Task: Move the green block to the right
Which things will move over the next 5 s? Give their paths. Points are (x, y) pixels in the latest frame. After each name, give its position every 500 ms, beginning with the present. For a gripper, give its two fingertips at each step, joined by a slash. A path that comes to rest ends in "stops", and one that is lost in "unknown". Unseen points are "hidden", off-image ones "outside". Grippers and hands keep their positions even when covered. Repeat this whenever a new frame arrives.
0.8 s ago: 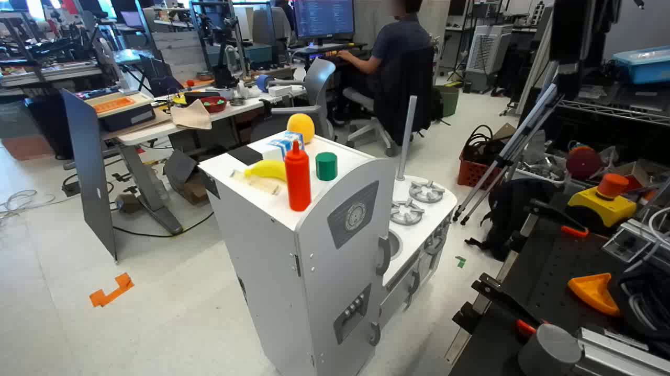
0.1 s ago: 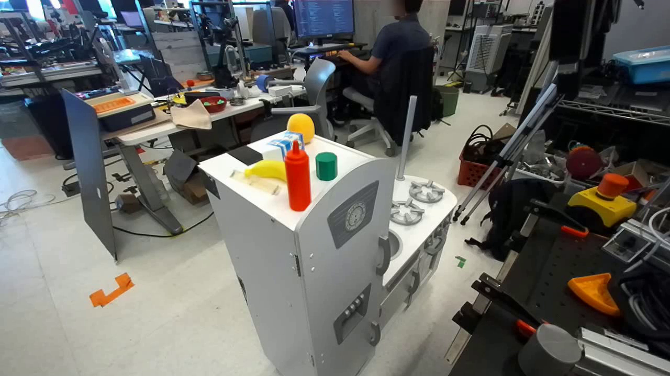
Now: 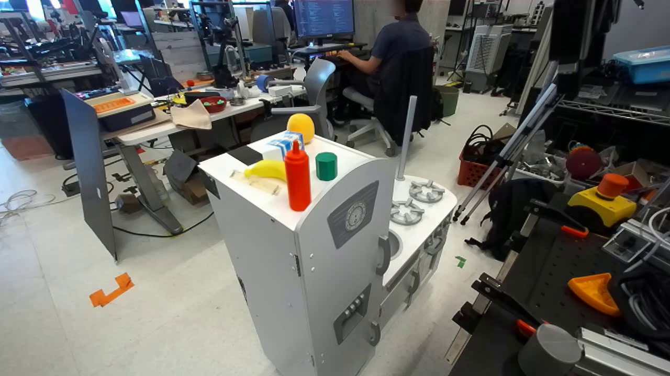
green cylindrical block: (327, 166) (327, 166) (327, 166) (327, 166) (327, 166) (327, 166) (327, 166) (322, 166) (326, 155) (336, 140) (337, 135)
gripper: (591, 65)/(571, 91) (592, 66)/(571, 91) (552, 86)/(520, 99) (447, 111)/(401, 111) (383, 120)/(335, 117) (355, 137)/(307, 134) (345, 159)/(299, 158) (335, 174)/(301, 174) (334, 165)/(313, 165) (347, 147)/(328, 146) (346, 143)/(328, 141)

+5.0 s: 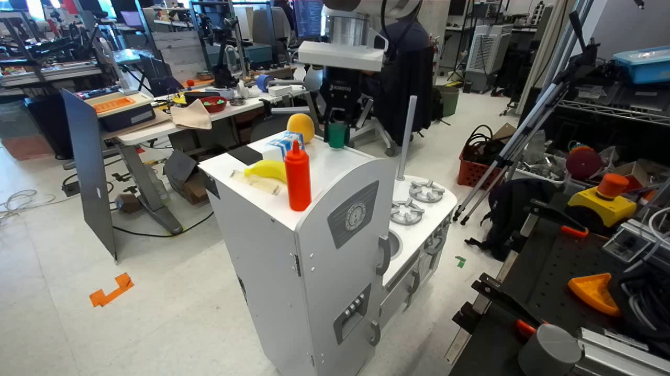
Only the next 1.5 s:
green cylindrical block: (337, 135) (322, 138) stops
gripper: (346, 143)/(328, 141) (332, 146)/(314, 143) (336, 147)/(302, 141) (346, 146)/(306, 142)

